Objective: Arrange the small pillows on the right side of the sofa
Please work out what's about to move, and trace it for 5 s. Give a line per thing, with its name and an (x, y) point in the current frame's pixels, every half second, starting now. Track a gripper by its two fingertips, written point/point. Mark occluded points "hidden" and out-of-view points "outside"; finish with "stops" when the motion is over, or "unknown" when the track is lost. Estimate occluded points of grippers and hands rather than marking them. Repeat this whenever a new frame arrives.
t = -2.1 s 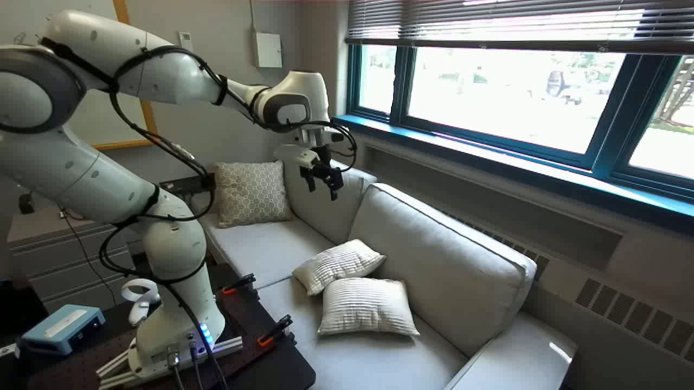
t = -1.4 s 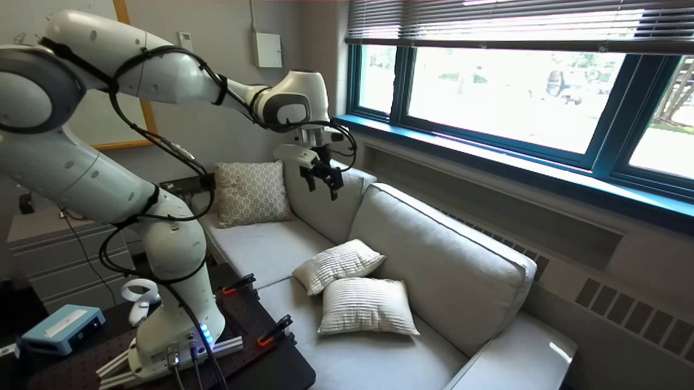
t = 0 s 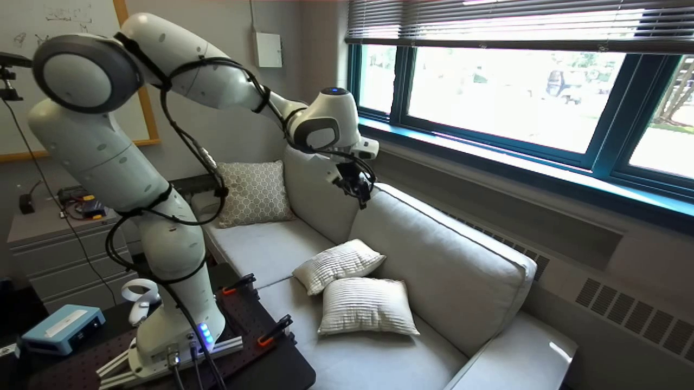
gripper: (364, 209)/(349, 195) (386, 215)/(376, 198) (390, 225)/(380, 210) (392, 224)/(382, 209) (390, 233)/(381, 217) (383, 261)/(380, 244) (374, 283)/(376, 266) (375, 284)/(377, 268) (368, 283)/(370, 268) (357, 276)/(359, 263) (358, 279)/(361, 269)

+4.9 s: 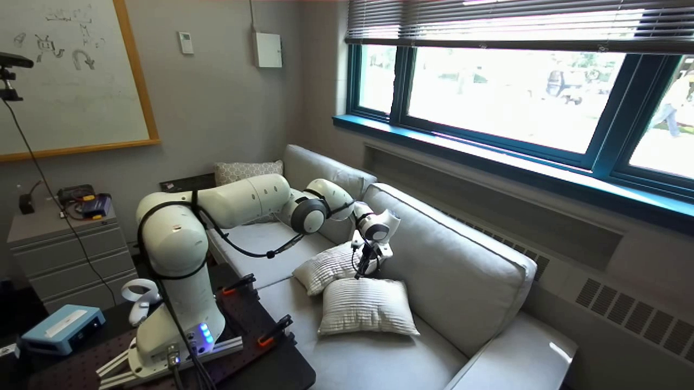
white ribbed small pillow: (367, 307) (367, 307) (367, 307) (366, 307) (366, 307) (361, 304) (363, 303) (369, 302) (372, 301) (375, 303) (382, 314)
gripper: (357, 277)/(360, 267) (362, 285)/(366, 277) (361, 286)/(366, 277) (361, 285)/(366, 276) (360, 294)/(368, 284) (346, 301)/(353, 292) (350, 299)/(353, 295) (364, 294)/(364, 294) (373, 288)/(373, 288) (371, 280)/(371, 280) (386, 278)/(386, 278)

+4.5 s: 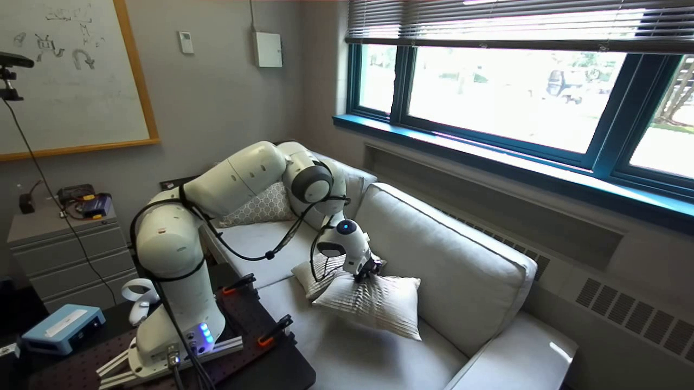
white ribbed small pillow: (375, 303) (382, 315) (388, 326) (385, 334) (381, 341) (385, 343) (391, 341) (397, 341) (404, 348) (411, 355) (416, 360)
gripper: (372, 279)/(372, 279) (386, 279)/(386, 279) (397, 307)/(397, 307) (405, 349)/(406, 349) (400, 328)/(400, 328) (398, 331)/(398, 331) (408, 337)/(408, 337) (418, 328)/(418, 328) (427, 338)/(427, 338) (431, 350)/(431, 350) (437, 347)/(437, 347)

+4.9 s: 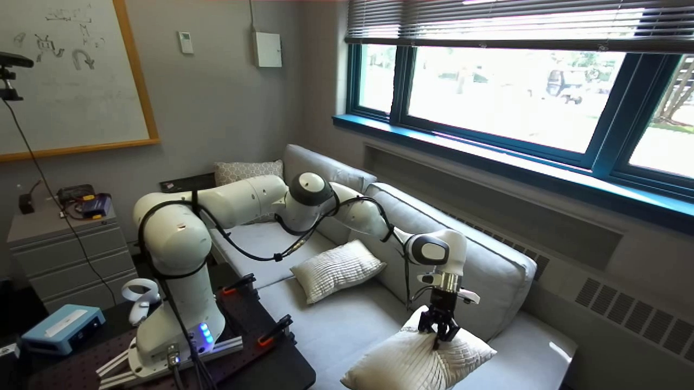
gripper: (437, 350)/(437, 350) (435, 340)/(435, 340) (432, 344)/(432, 344) (426, 343)/(430, 346) (419, 335)/(436, 346) (399, 303)/(418, 316) (383, 285)/(402, 293) (385, 286)/(405, 295) (382, 280)/(400, 289) (369, 252)/(383, 263) (364, 251)/(377, 263)

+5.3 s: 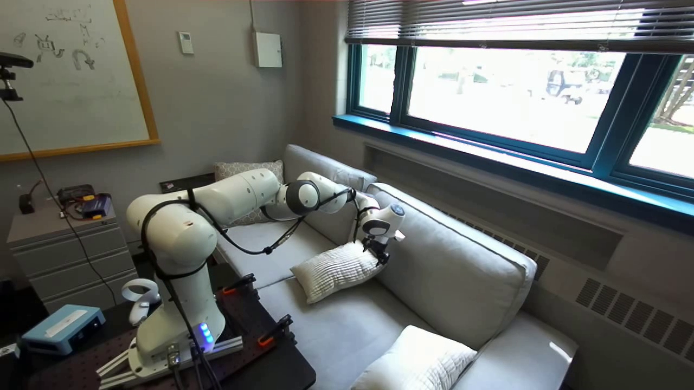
gripper: (365, 251)/(377, 264) (363, 258)/(375, 271) (356, 284)/(368, 298) (356, 284)/(366, 299) (355, 269)/(365, 283) (352, 265)/(362, 280) (351, 260)/(358, 276) (359, 260)/(362, 278) (349, 280)/(350, 298) (334, 290)/(335, 308) (338, 272)/(342, 289)

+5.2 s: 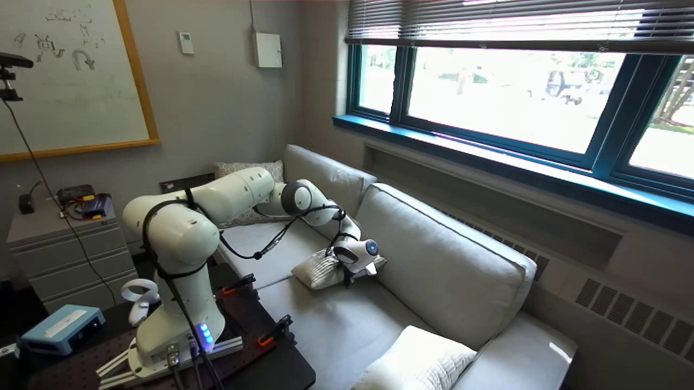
gripper: (339, 267)/(343, 283) (342, 259)/(348, 276) (350, 256)/(355, 273) (354, 254)/(358, 271) (354, 253)/(358, 270) (362, 260)/(365, 278) (355, 260)/(358, 277) (349, 271)/(351, 278) (350, 273)/(350, 274) stops

